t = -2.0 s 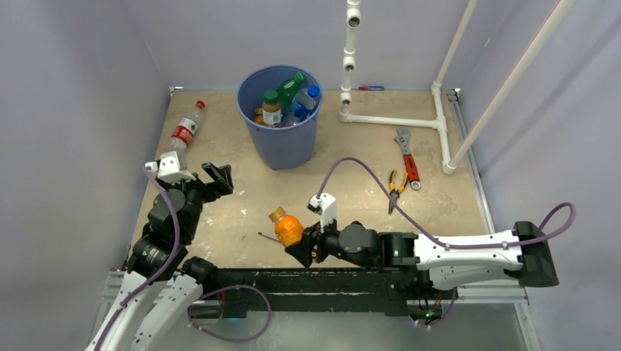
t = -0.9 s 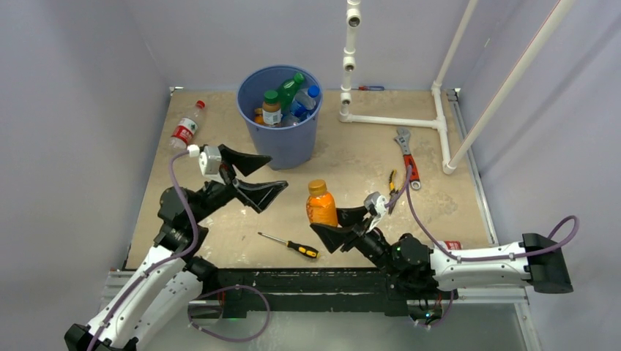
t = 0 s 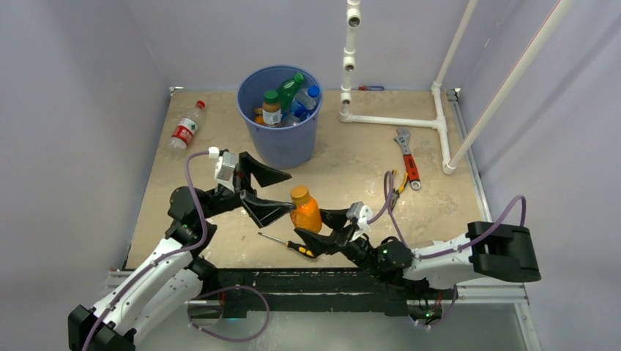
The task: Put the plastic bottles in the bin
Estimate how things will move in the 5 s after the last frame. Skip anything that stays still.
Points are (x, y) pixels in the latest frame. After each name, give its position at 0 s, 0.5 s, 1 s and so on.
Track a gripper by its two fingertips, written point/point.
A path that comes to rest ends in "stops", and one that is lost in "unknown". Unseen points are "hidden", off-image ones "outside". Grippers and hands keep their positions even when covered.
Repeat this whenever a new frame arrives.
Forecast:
orange juice bottle: (306, 211) (297, 210) (293, 216) (295, 215) (295, 216) (295, 214) (295, 208) (296, 201) hidden hidden hidden
robot's left gripper: (291, 175)/(295, 204) (295, 186)/(297, 202) (296, 185)/(298, 208) (295, 181)/(299, 210) (296, 184)/(299, 207) (297, 183)/(300, 210) (299, 189)/(301, 204) (299, 188)/(301, 199) (272, 91)/(283, 100) (249, 59)/(264, 61) (248, 59)/(261, 60)
robot's right gripper: (296, 227)/(308, 209) (287, 225)/(300, 207) (284, 229)/(298, 211) (285, 229)/(299, 211) (285, 229)/(299, 210) (285, 229)/(299, 210) (287, 226)/(302, 207) (299, 218)/(318, 190) (327, 217)/(345, 202) (326, 220)/(350, 209) (338, 215)/(361, 207)

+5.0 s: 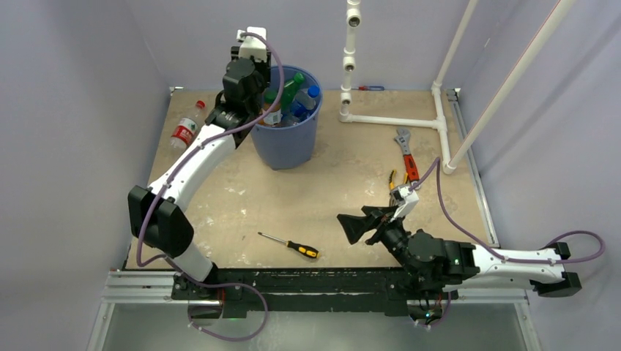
amber bottle with green cap: (272, 110) (272, 112) (270, 114) (270, 114) (270, 114) (260, 117) stops
robot's left gripper: (247, 58)/(261, 60) (267, 79)/(279, 81) (258, 78)/(271, 79) (254, 70)/(266, 71) (260, 72)/(286, 75) (233, 65)/(268, 63) (175, 114)/(205, 98) (177, 127)/(202, 113) (174, 131)/(201, 129) (170, 132)/(196, 135) (169, 134)/(194, 137)
robot's right gripper: (338, 215)/(361, 207) (339, 216)/(363, 209) (341, 216)/(365, 209) (340, 216)/(364, 209) (342, 214)/(365, 207) (342, 214)/(365, 207) (341, 220)/(362, 212) (334, 224)/(355, 215) (321, 233)/(342, 221) (323, 237)/(343, 224) (321, 238)/(342, 226)

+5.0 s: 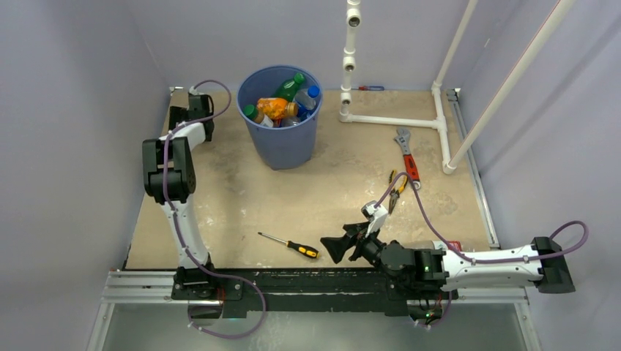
clear bottle with red cap: hidden hidden hidden hidden (192, 130) (204, 130) (237, 121) (279, 135) (285, 164) (285, 168) (285, 173)
robot's left gripper: (169, 134)/(195, 137) (171, 135)/(190, 138) (173, 137)/(190, 139) (173, 145)/(191, 142) (186, 151)/(201, 142) (206, 155)/(219, 149) (238, 124)/(246, 129) (281, 150)/(284, 165) (282, 170)/(285, 189) (282, 173)/(285, 191) (282, 175)/(286, 194)
robot's right gripper: (321, 238)/(342, 226) (322, 238)/(343, 226) (323, 238)/(344, 225) (323, 237)/(344, 225) (324, 235)/(344, 223) (320, 238)/(341, 225) (317, 241)/(338, 227) (323, 189)/(343, 170) (292, 150)/(323, 126) (272, 157)/(300, 135) (273, 137)/(289, 126)

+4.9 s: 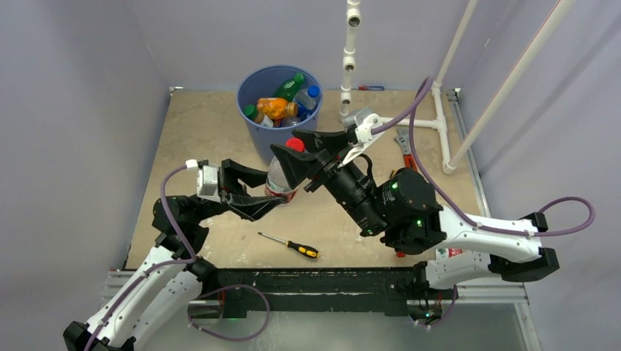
clear bottle with red cap: (284, 173) (286, 173) (289, 173) (296, 168) (324, 130) (301, 84) (281, 84) (276, 88) (280, 86) (283, 96) (283, 110)
robot's left gripper: (282, 175)/(286, 194) (282, 176)/(286, 194) (283, 176)/(287, 194) (273, 161)/(286, 193) (213, 144)/(241, 160) (202, 147)/(233, 149) (195, 148)/(226, 148) (195, 149)/(225, 148) (196, 149)/(226, 148) (197, 149)/(228, 148) (202, 148)/(233, 149)
robot's right gripper: (273, 141)/(293, 128) (264, 151)/(289, 134) (288, 149)/(302, 140) (306, 150)/(317, 142) (362, 123)/(372, 114) (314, 69)/(329, 65) (282, 65)/(294, 62) (272, 74)/(283, 71) (280, 72)/(292, 69) (287, 78)/(298, 73) (284, 100)/(294, 95)

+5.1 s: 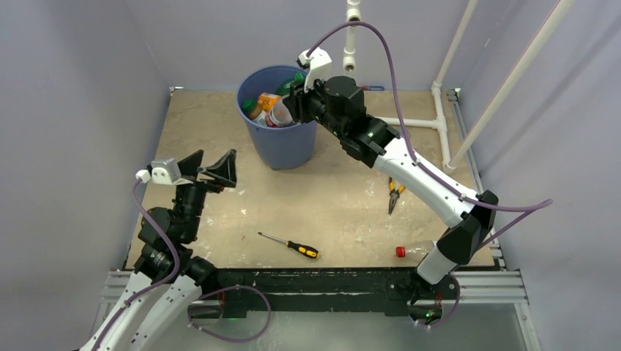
orange juice bottle: (274, 103) (266, 99) (265, 103) (267, 105) (266, 107) stops
clear bottle with red cap: (283, 112) (274, 112) (278, 97) (278, 88) (273, 90) (269, 93) (266, 95) stops
blue plastic bin: (279, 115) (269, 112) stops
amber bottle with green cap: (257, 114) (246, 108) stops
robot's left gripper: (202, 148)/(233, 149) (204, 148)/(234, 149) (204, 148)/(235, 149) (205, 148)/(235, 149) (206, 148)/(236, 149) (206, 148)/(237, 149) (206, 148)/(237, 148) (207, 148)/(237, 149) (208, 147)/(239, 148) (301, 190)/(317, 211) (362, 235)/(367, 267)
robot's right gripper: (284, 100)/(294, 95) (279, 105)/(289, 100) (287, 83)/(298, 78) (282, 86)/(292, 83) (282, 100)/(298, 93) (292, 95)/(315, 87) (281, 116)/(300, 107) (280, 126)/(297, 118) (348, 146)/(374, 146) (376, 165)/(400, 173) (394, 157)/(416, 167)

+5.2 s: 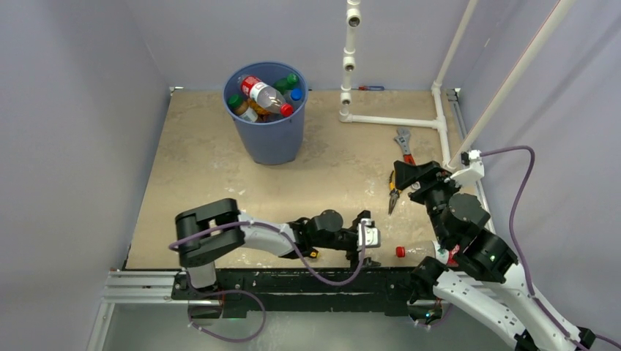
clear bottle with red cap: (434, 252) (434, 252) (434, 252) (434, 252) (434, 252) (434, 253) (434, 254) (412, 223) (368, 188) (343, 191) (353, 212)
robot's left gripper: (380, 232)/(381, 263) (402, 236)/(399, 262) (404, 240)/(401, 263) (405, 245)/(404, 260) (408, 244)/(407, 257) (408, 242)/(407, 258) (406, 246)/(406, 256) (389, 238)/(390, 247) (332, 193)/(335, 205) (306, 186)/(308, 199) (312, 204)/(311, 218)
robot's right gripper: (397, 160)/(417, 169) (398, 164)/(419, 171) (400, 163)/(420, 171) (400, 163)/(421, 171) (400, 163)/(420, 171) (400, 163)/(420, 171) (400, 163)/(420, 171) (404, 163)/(426, 170) (380, 143)/(405, 135) (358, 165)/(379, 142) (342, 192)/(351, 156)

